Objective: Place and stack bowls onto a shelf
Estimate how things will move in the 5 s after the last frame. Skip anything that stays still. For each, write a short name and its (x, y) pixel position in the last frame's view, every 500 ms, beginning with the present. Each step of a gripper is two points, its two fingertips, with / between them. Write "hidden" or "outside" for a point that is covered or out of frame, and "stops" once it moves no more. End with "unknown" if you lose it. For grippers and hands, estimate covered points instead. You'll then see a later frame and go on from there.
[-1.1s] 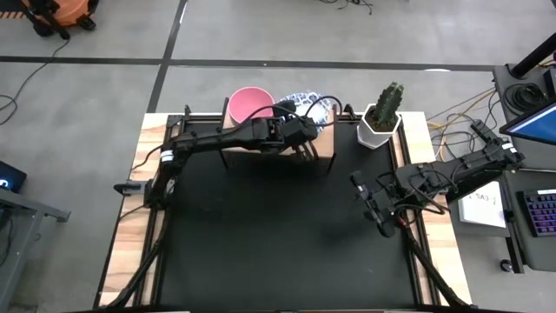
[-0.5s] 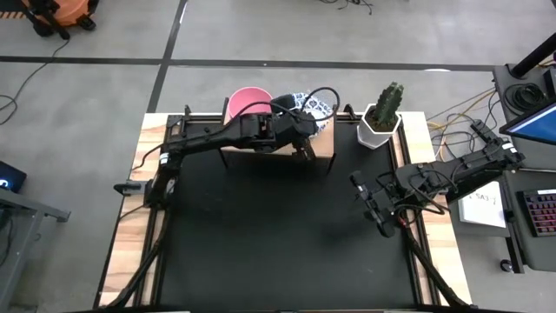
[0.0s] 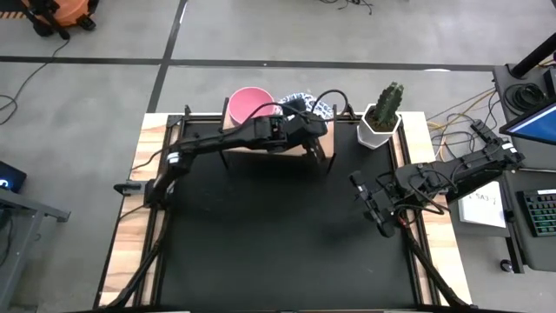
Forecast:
left gripper: (320, 136)/(318, 130) (320, 140)/(318, 130) (320, 140)/(318, 129) (321, 141)/(318, 129) (316, 162)/(314, 151) (310, 188)/(309, 180) (283, 194)/(282, 188) (245, 191)/(245, 186) (228, 202)/(228, 198) (224, 202)/(224, 198) (218, 198)/(218, 194)
right gripper: (352, 205)/(354, 210) (351, 205)/(354, 210) (351, 205)/(353, 210) (350, 205)/(353, 210) (347, 204)/(349, 208) (343, 202)/(345, 206) (341, 200)/(343, 205) (341, 200)/(342, 204) (341, 197)/(343, 201) (345, 187)/(346, 192) (349, 181)/(350, 186)

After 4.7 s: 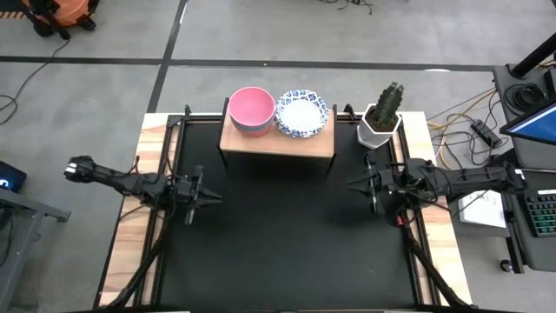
right gripper: (347, 183)/(347, 188) (351, 180)/(352, 184) (357, 186)/(358, 191) (360, 191)/(360, 195) stops

